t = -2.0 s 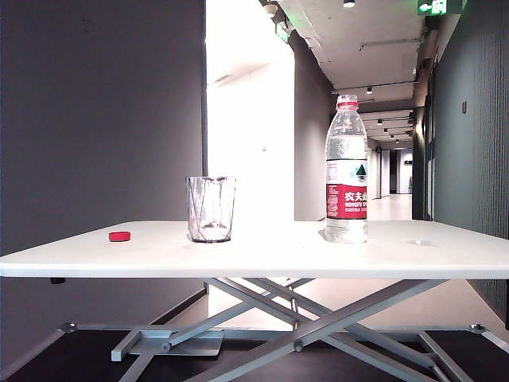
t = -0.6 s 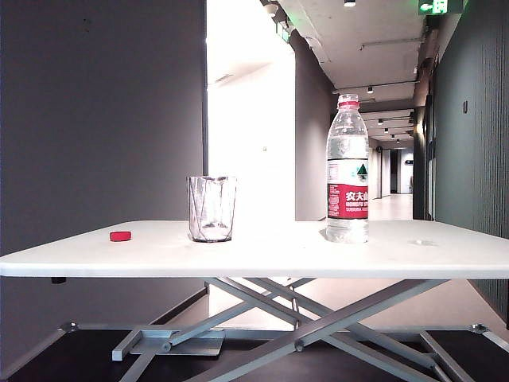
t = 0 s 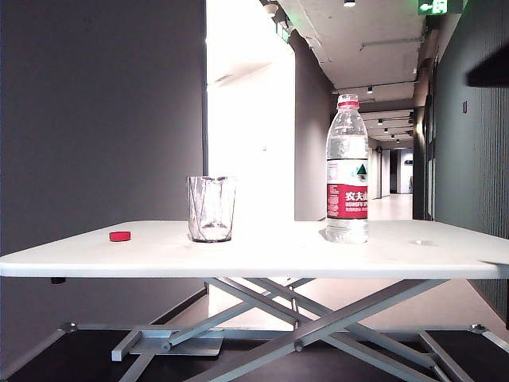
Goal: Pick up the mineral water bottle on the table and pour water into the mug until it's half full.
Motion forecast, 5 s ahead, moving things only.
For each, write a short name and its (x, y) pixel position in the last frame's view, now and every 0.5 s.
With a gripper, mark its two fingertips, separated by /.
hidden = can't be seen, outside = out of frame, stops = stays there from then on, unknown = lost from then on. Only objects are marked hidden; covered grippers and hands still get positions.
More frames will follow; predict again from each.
clear water bottle with red label: (347, 169) (347, 169) (347, 169) (347, 169) (347, 169) (348, 169) (348, 169) (347, 169) (335, 159) (313, 143) (303, 155)
robot's right gripper: (467, 77)/outside (380, 127)/(421, 135) (348, 166)/(382, 172) (328, 178)/(359, 183) (326, 178)/(357, 182) (331, 179)/(350, 181) (330, 178)/(348, 181) (331, 178)/(345, 180) (322, 172)/(337, 170) (296, 152)/(311, 145) (295, 165)/(307, 152)

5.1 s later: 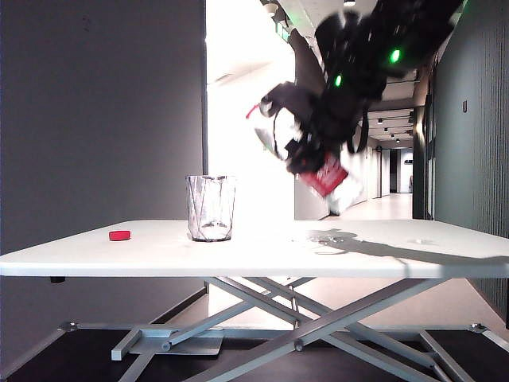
clear water bottle with red label: (301, 157) (295, 175) (290, 173) (292, 169) (291, 166) (292, 165) (293, 165) (293, 163) (287, 163) (297, 158) (308, 163)
robot's right gripper: (295, 169)/(307, 156) (285, 194)/(295, 178) (291, 186)/(296, 168) (294, 182)/(296, 164) (293, 177)/(294, 160) (297, 177)/(296, 159) (297, 177)/(296, 159) (297, 175)/(296, 158) (284, 175)/(292, 160) (292, 170)/(308, 166) (295, 170)/(311, 169)

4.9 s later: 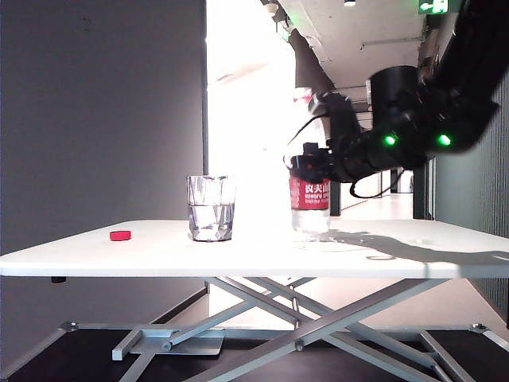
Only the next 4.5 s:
clear water bottle with red label: (307, 162) (313, 169) stops
robot's right gripper: (294, 171)/(310, 171) (296, 180)/(317, 179) (287, 181)/(323, 180) (330, 154)/(371, 153) (433, 93)/(434, 93) (503, 90)/(504, 90) outside outside outside outside

